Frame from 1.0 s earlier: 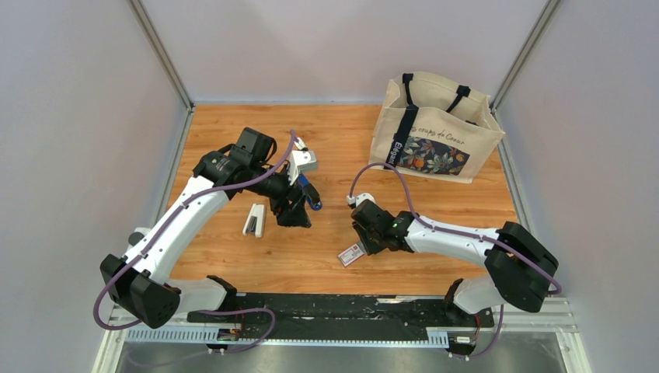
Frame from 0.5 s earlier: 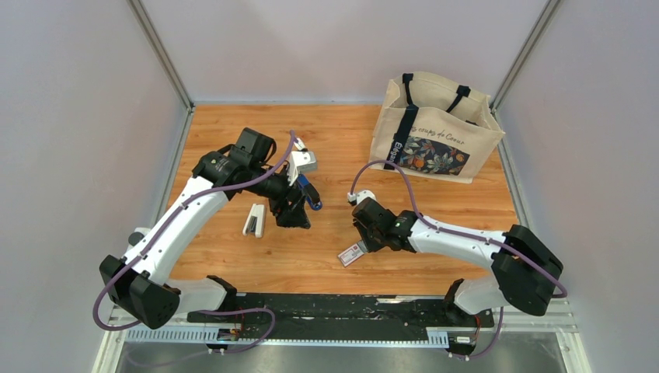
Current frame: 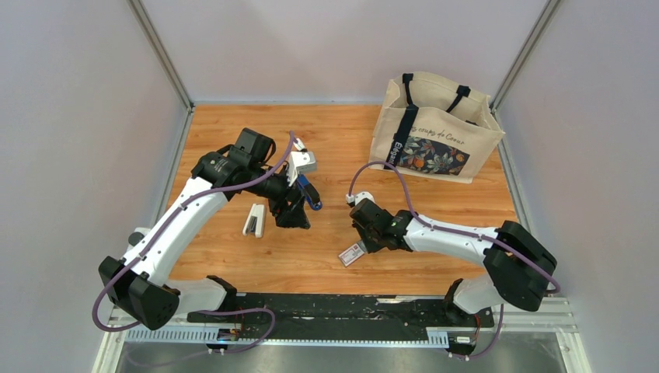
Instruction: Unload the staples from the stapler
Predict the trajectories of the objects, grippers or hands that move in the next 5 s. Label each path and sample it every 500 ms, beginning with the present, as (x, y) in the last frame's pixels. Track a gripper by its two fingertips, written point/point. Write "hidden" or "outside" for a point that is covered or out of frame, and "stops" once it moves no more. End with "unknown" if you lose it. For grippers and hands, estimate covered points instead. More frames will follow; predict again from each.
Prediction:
robot's left gripper: (304, 204)/(310, 225) (304, 204)/(310, 225) (304, 204)/(309, 226) (304, 205)/(309, 227) (303, 206)/(309, 228) (305, 226)/(308, 250) (320, 234)/(318, 257) (331, 235)/(329, 258) (336, 239)/(333, 262) (340, 237)/(337, 260) (342, 239)/(338, 263)
robot's right gripper: (367, 245)/(370, 243) (369, 243)/(372, 241) (367, 241)/(370, 239) (362, 242)/(364, 241) (360, 242)/(362, 240) (375, 213)/(379, 213) (379, 229)/(382, 229) (376, 231)/(379, 232) stops

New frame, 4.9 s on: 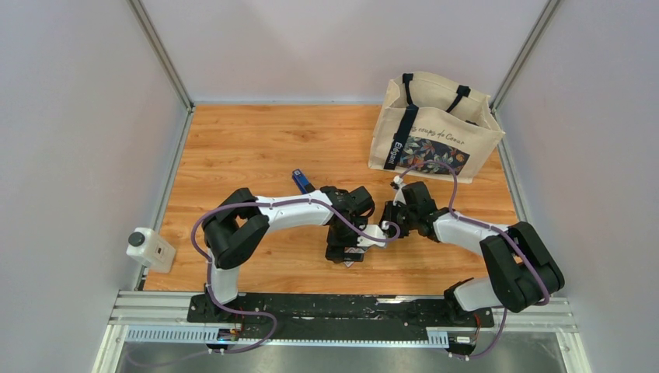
robot's left gripper: (342, 239)/(338, 263) (343, 238)/(340, 262) (344, 236)/(341, 260) (344, 235)/(340, 259) (344, 236)/(339, 260) (342, 238)/(337, 261) (342, 237)/(337, 260) (343, 227)/(340, 251) (337, 219)/(337, 243) (331, 212)/(334, 236) (304, 181)/(315, 203)
robot's right gripper: (373, 234)/(374, 234) (371, 235)/(372, 235) (369, 237)/(370, 237) (366, 239)/(367, 239) (364, 240)/(365, 240) (360, 243)/(361, 243) (359, 242)/(361, 242) (359, 245)/(361, 245) (359, 248)/(366, 249) (361, 246)/(373, 247) (360, 222)/(385, 222)

